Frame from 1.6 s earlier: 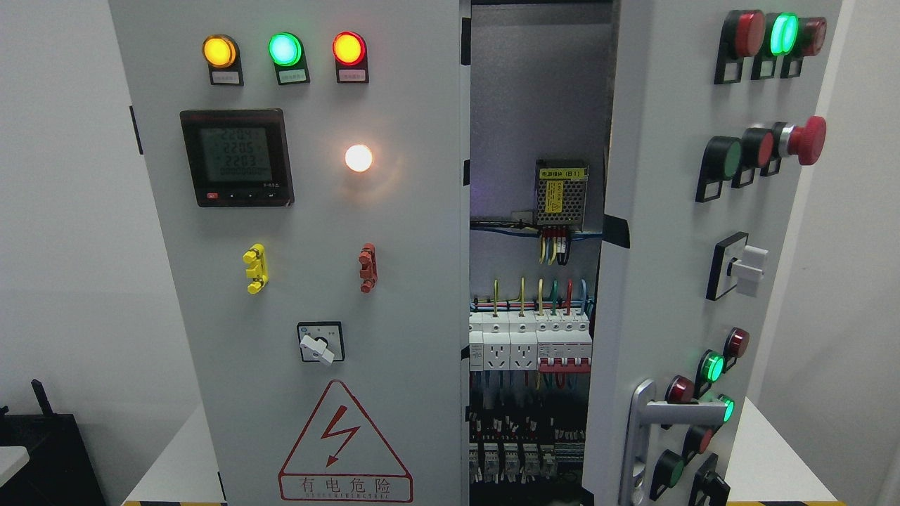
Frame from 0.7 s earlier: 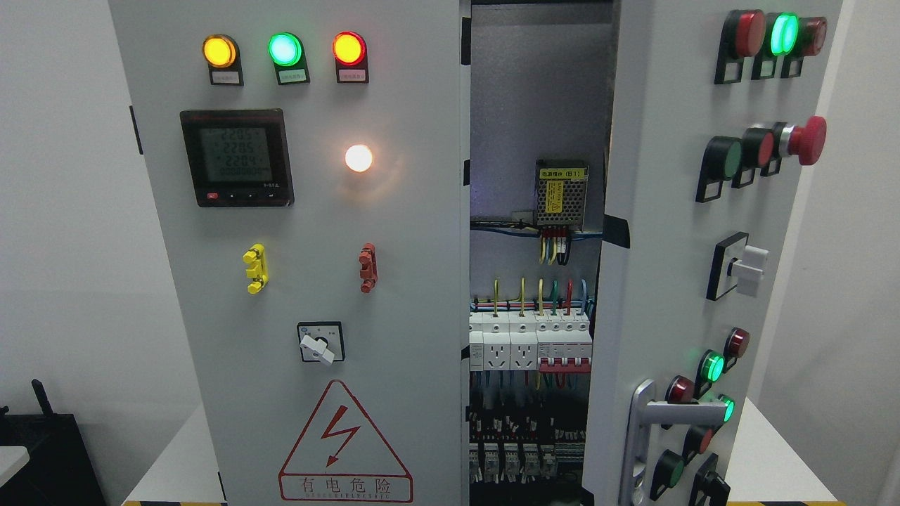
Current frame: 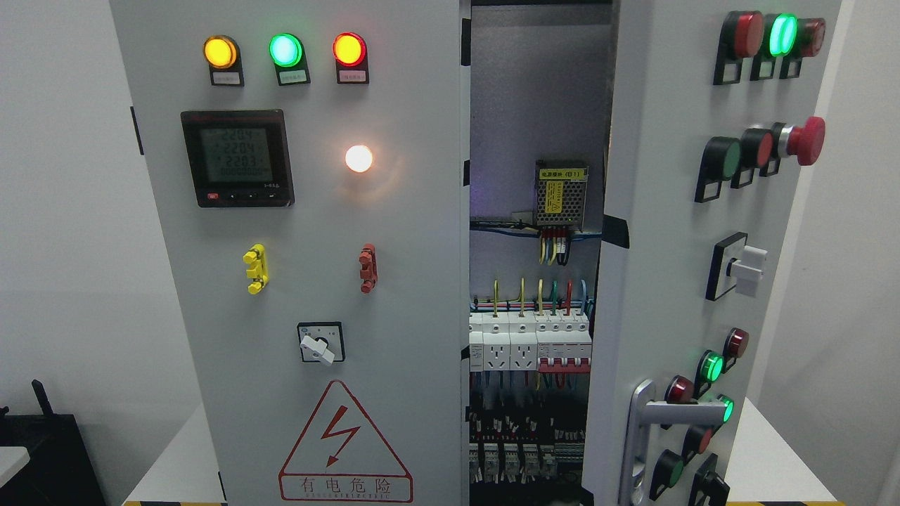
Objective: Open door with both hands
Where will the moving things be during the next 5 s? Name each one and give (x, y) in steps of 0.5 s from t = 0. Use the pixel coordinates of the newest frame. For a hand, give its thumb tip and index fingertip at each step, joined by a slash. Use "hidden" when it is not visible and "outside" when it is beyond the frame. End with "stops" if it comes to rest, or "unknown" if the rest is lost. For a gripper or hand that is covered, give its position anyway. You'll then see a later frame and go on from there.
left robot hand: outside outside outside outside outside outside outside outside outside (66, 369)/(218, 370) (103, 320)/(258, 331)

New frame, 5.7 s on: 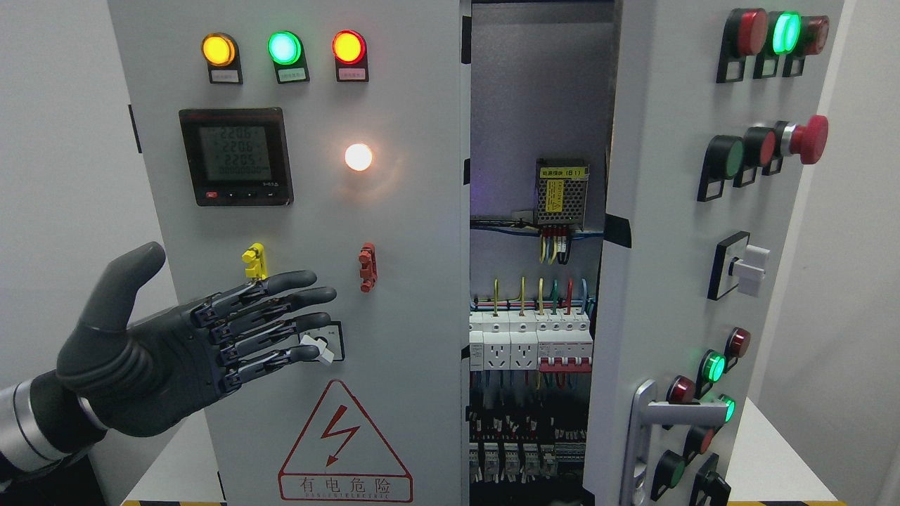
grey cabinet door with buttons and handle: (699, 250) (699, 250) (699, 250) (699, 250) (699, 250) (699, 250) (699, 250) (707, 250) (728, 250) (763, 252) (813, 259)
left robot hand: (156, 250)/(314, 277) (215, 221)/(364, 263) (271, 205)/(409, 257) (325, 195)/(452, 255) (381, 179)/(503, 242) (432, 160)/(558, 230) (476, 154)/(603, 228) (520, 153)/(644, 232) (567, 158)/(688, 239) (626, 171)/(744, 256) (712, 187)/(832, 277)

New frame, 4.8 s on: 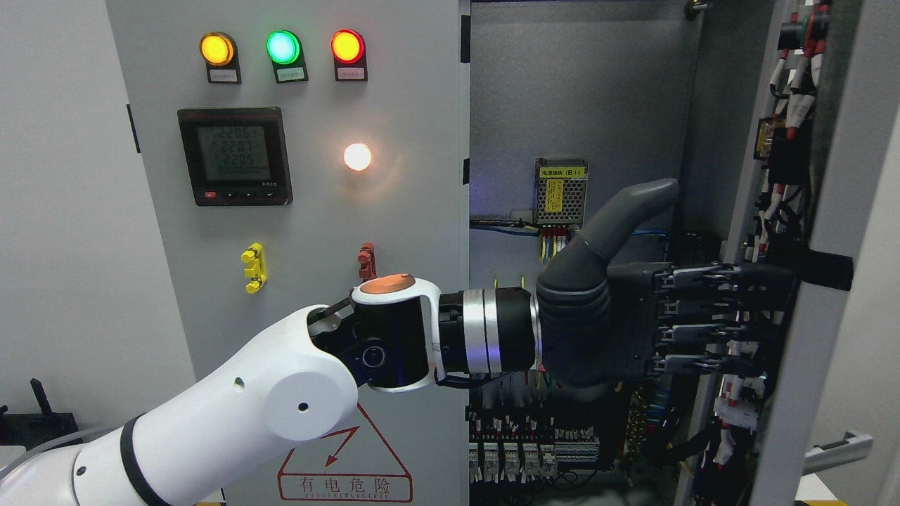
grey cabinet door with buttons and handle: (797, 256) (838, 264) stops
left robot hand: (672, 188)/(792, 277) (775, 186)/(897, 278) (836, 181)/(898, 278) (898, 176)/(899, 278) (899, 185)/(899, 282) (898, 187)/(899, 282) (897, 189)/(899, 283) (896, 191)/(899, 288) (755, 215)/(865, 293) (569, 265)/(693, 326) (461, 350)/(568, 403)

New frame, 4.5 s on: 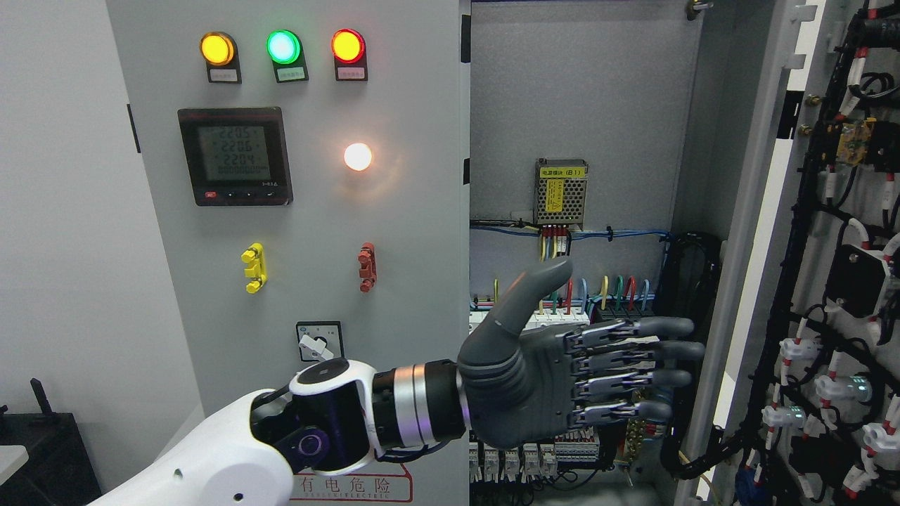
left robot hand: (567, 266)/(690, 326) (459, 351)/(566, 405) (352, 437)/(441, 483) outside outside outside outside outside outside outside outside

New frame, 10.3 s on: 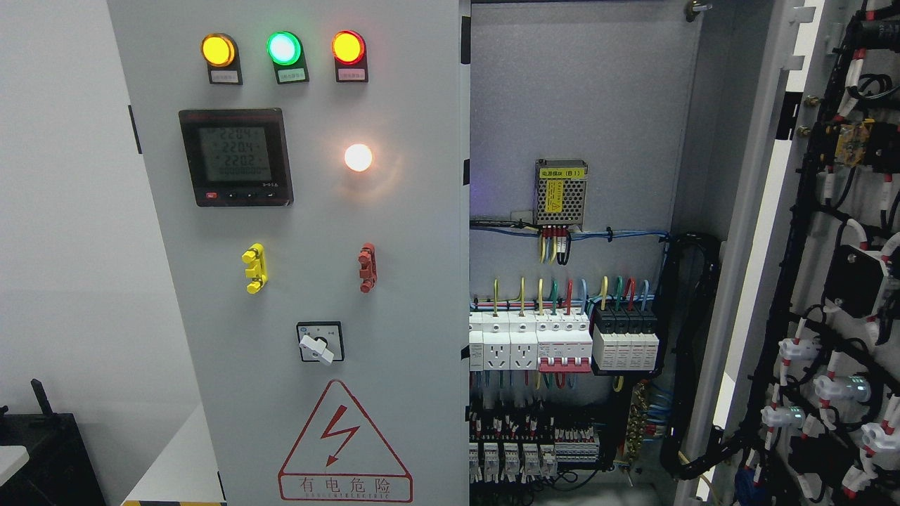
right robot hand: outside (565, 505)/(532, 467) (549, 485)/(515, 437) (541, 461)/(508, 421) (535, 442)/(501, 409) (530, 427)/(497, 400) (527, 413)/(496, 390) (523, 404)/(492, 383) (518, 401)/(484, 380) (512, 398)/(475, 379) (514, 393)/(473, 376)

